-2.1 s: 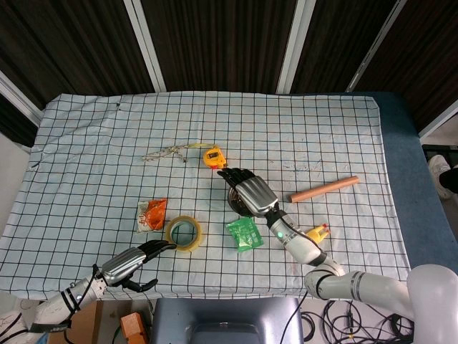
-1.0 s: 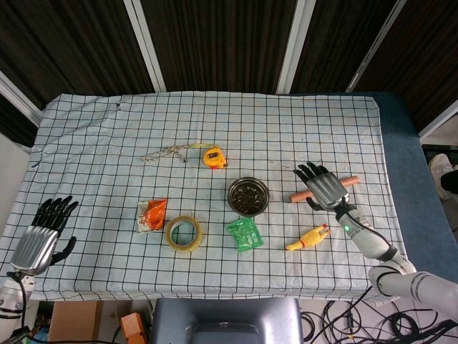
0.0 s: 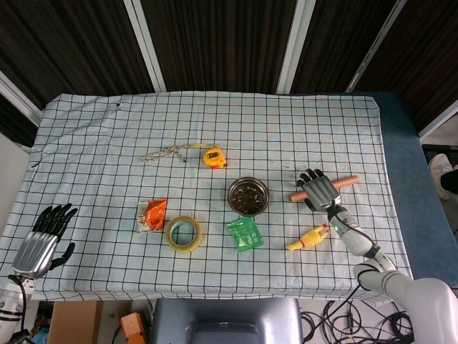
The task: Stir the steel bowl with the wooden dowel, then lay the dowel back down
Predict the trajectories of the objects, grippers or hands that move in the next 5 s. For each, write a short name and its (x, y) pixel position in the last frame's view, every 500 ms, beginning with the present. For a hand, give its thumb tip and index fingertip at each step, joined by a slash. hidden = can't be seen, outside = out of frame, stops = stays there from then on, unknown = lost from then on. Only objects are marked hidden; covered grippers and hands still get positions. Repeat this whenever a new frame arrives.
wooden dowel: (324, 188) (325, 187) (318, 186) (307, 174) (310, 175) (316, 182) (318, 188) (319, 190) (328, 194) (328, 195) (325, 192)
right robot hand: (306, 199)/(298, 183) (308, 197)/(302, 184) (302, 191)/(298, 180) (302, 172)/(305, 164) (311, 169)/(315, 162) (321, 175)/(320, 168) (324, 184)/(319, 178) (323, 187)/(317, 182) (322, 188)/(319, 183) (321, 183)/(316, 172) (318, 178)/(311, 166)

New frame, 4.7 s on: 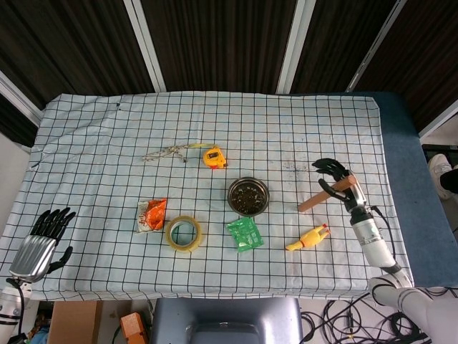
wooden dowel: (326, 193) (325, 190) (324, 189) (315, 185) (277, 180) (247, 182) (245, 186) (248, 187) (250, 183) (250, 182) (258, 176)
left robot hand: (71, 247)/(75, 213) (68, 247)/(72, 213) (67, 247)/(71, 213) (66, 247)/(70, 212) (62, 245)/(66, 211) (56, 245)/(58, 210) (57, 244)/(59, 209) (59, 244)/(62, 210) (59, 243)/(62, 209) (60, 241)/(63, 208) (63, 242)/(66, 208)
right robot hand: (320, 180)/(313, 165) (317, 177)/(309, 167) (317, 179)/(311, 172) (309, 179)/(304, 172) (267, 178)/(263, 169) (234, 184)/(231, 172) (232, 187)/(229, 176) (234, 188)/(232, 178) (236, 185)/(233, 175) (237, 185)/(234, 174) (242, 180)/(242, 167)

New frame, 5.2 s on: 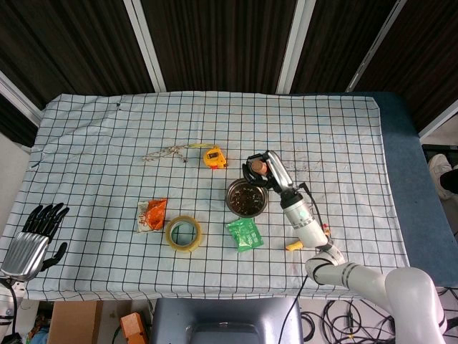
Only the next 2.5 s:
wooden dowel: (263, 172) (311, 184) (330, 194) stops
left robot hand: (65, 243)/(69, 209) (67, 243)/(72, 209) (68, 243)/(73, 209) (68, 244)/(73, 210) (66, 245)/(70, 210) (68, 258)/(72, 222)
right robot hand: (245, 176)/(247, 163) (289, 192)/(288, 179) (306, 202)/(303, 184) (305, 201)/(304, 176) (304, 202)/(304, 172) (334, 235)/(340, 197)

